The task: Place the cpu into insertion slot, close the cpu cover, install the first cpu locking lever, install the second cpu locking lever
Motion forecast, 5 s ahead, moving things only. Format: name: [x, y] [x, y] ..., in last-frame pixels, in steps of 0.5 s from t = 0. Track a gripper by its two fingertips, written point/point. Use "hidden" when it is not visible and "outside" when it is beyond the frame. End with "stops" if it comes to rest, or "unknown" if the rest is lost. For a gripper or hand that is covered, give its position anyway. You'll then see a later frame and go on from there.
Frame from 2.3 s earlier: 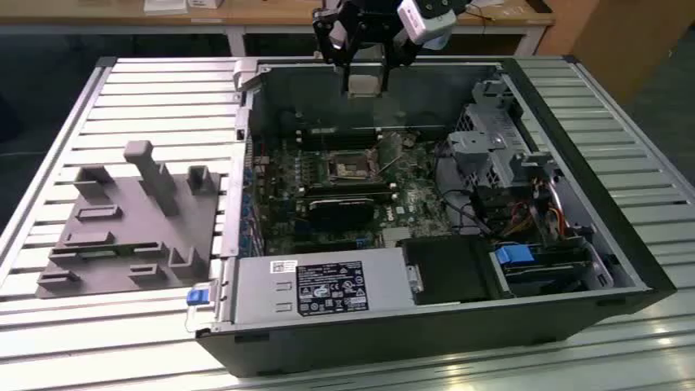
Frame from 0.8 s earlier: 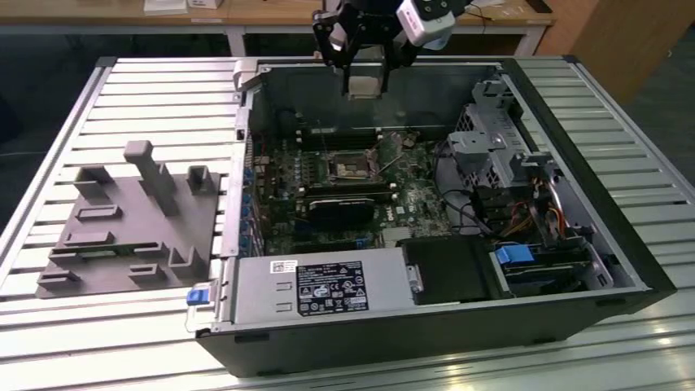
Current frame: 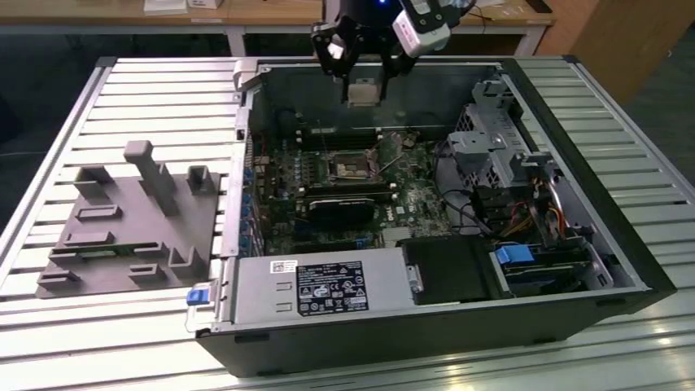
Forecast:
square silver CPU: [363, 95] [362, 99] [362, 104] [360, 109] [358, 115] [358, 119] [357, 123] [357, 127] stops
gripper: [378, 105]/[348, 106] [377, 110]/[348, 111] [376, 114]/[347, 115] [375, 118]/[346, 119] [373, 122]/[344, 124] [372, 127]/[344, 129] [371, 131]/[344, 133] [372, 134]/[344, 134] [373, 136]/[345, 135] stops

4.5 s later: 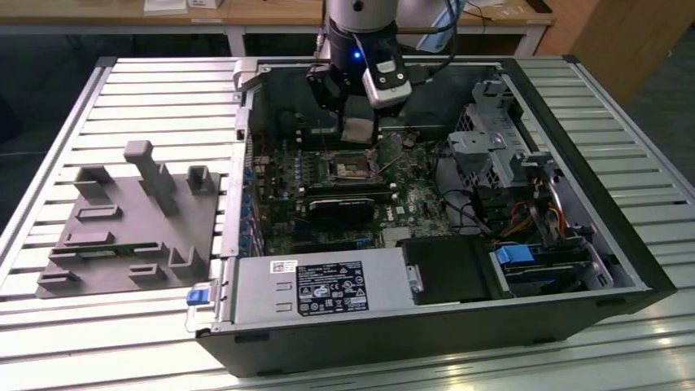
gripper: [374, 138]/[346, 135] [374, 140]/[347, 135] [374, 141]/[348, 135] [375, 143]/[349, 136] [375, 145]/[349, 136] [375, 147]/[350, 137] [374, 149]/[351, 137] [374, 150]/[352, 138] [373, 153]/[353, 139] [372, 156]/[354, 141] [371, 159]/[355, 143]

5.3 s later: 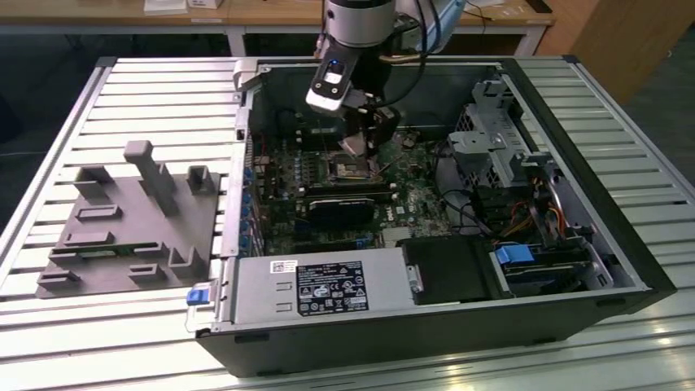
gripper: [370, 161]/[355, 144] [369, 164]/[356, 146] [368, 166]/[357, 148] [366, 169]/[358, 150] [364, 171]/[358, 152] [363, 170]/[358, 150] [363, 171]/[358, 151] stops

